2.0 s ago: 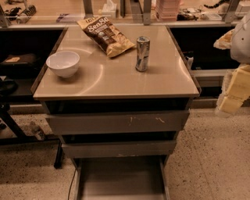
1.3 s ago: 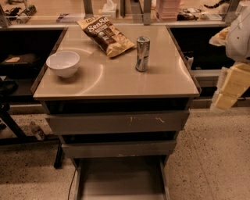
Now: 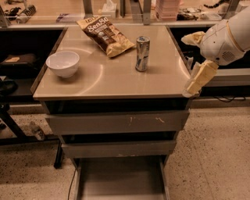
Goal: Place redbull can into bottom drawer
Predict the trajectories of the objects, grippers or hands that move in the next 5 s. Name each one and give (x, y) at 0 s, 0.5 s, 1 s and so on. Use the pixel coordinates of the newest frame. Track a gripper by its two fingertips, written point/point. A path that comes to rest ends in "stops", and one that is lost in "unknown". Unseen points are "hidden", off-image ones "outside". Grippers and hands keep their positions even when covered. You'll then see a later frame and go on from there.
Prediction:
robot gripper with yellow fingers: (186, 95)/(182, 39) (182, 92)/(180, 38) (171, 86)/(172, 33) (156, 81)/(168, 28) (145, 77)/(164, 26) (142, 76)/(163, 25) (136, 73)/(157, 23) (126, 74)/(147, 26) (116, 78)/(138, 31) (110, 81)/(132, 34) (110, 80)/(134, 33)

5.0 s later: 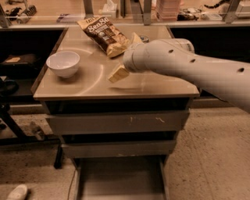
robot gripper with yellow fingers: (110, 80)/(134, 33) (117, 71)/(143, 24) (124, 62)/(153, 14) (124, 62)/(153, 16) (128, 62)/(155, 20) (133, 62)/(161, 25) (134, 62)/(164, 27) (137, 55)/(154, 33) (138, 52)/(150, 36) stops

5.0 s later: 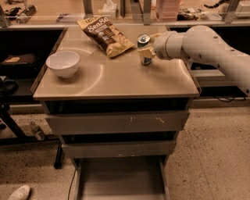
silver and blue Red Bull can: (145, 49) (147, 52) (156, 54) (166, 63) (177, 84) (178, 105) (175, 127) (173, 134) (170, 138) (169, 145) (167, 156)
robot gripper with yellow fingers: (138, 51)/(149, 37) (140, 55)/(151, 39) (149, 58)/(161, 41) (158, 67)/(171, 49) (170, 89)/(183, 70) (169, 110)/(184, 92) (167, 131)/(180, 115) (166, 137)/(178, 122) (163, 141)/(175, 126) (163, 149)/(174, 134) (161, 160)/(171, 145)

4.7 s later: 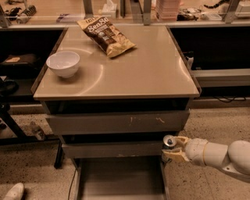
silver and blue Red Bull can: (168, 149) (166, 159) (164, 167) (161, 171) (155, 172) (144, 172) (136, 172) (132, 174) (131, 176) stops
robot gripper with yellow fingers: (162, 152)/(173, 138) (161, 164)/(170, 149) (160, 172)/(168, 157) (157, 176)/(165, 162) (151, 176)/(159, 162) (140, 176)/(147, 163) (132, 177)/(138, 165) (128, 179)/(134, 167) (127, 181)/(133, 169) stops

